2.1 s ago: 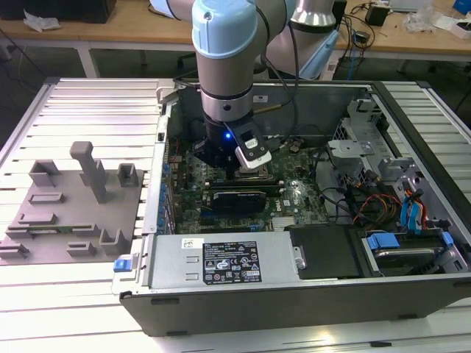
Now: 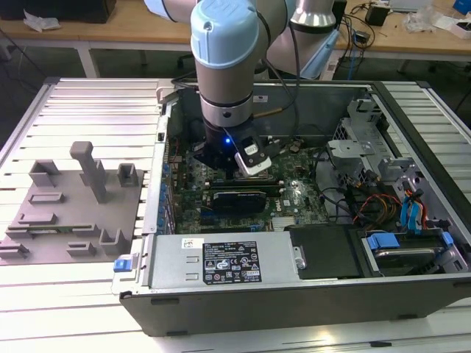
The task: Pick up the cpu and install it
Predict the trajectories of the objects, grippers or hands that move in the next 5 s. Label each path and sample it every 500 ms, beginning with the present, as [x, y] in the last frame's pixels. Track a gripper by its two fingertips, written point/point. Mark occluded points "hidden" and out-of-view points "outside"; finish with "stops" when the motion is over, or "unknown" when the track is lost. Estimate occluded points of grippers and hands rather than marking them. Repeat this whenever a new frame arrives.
gripper: [230, 177]/[230, 177] [229, 177]/[229, 177] [229, 178]/[229, 178] [229, 178]/[229, 178] [229, 178]/[229, 178] [229, 176]/[228, 176] [228, 175]/[228, 175] [229, 171]/[228, 171] [229, 162]/[229, 162] [230, 158]/[229, 158] [231, 158]/[231, 158]

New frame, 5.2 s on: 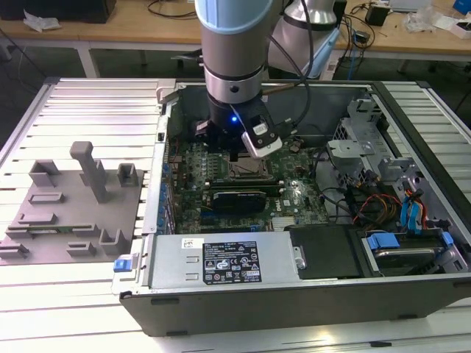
gripper: [234, 159]/[234, 159] [240, 159]/[239, 159] [240, 162]/[240, 162] [240, 165]/[240, 165] [239, 170]/[238, 170] [237, 174]/[237, 174] [232, 177]/[232, 177] [227, 179]/[227, 179] [227, 177]/[227, 177] [228, 171]/[227, 171] [229, 170]/[228, 170]

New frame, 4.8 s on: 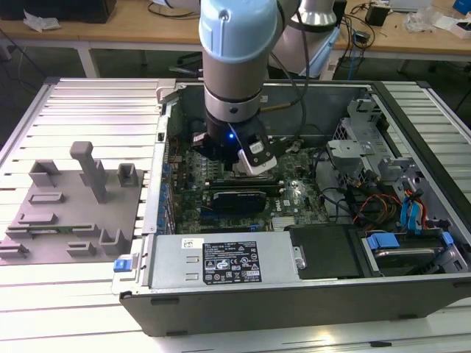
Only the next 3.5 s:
gripper: [228, 168]/[228, 168] [230, 176]/[229, 176] [236, 177]/[236, 177] [249, 177]/[249, 177] [252, 172]/[251, 172] [250, 164]/[250, 164] [250, 160]/[250, 160] [250, 157]/[250, 157]

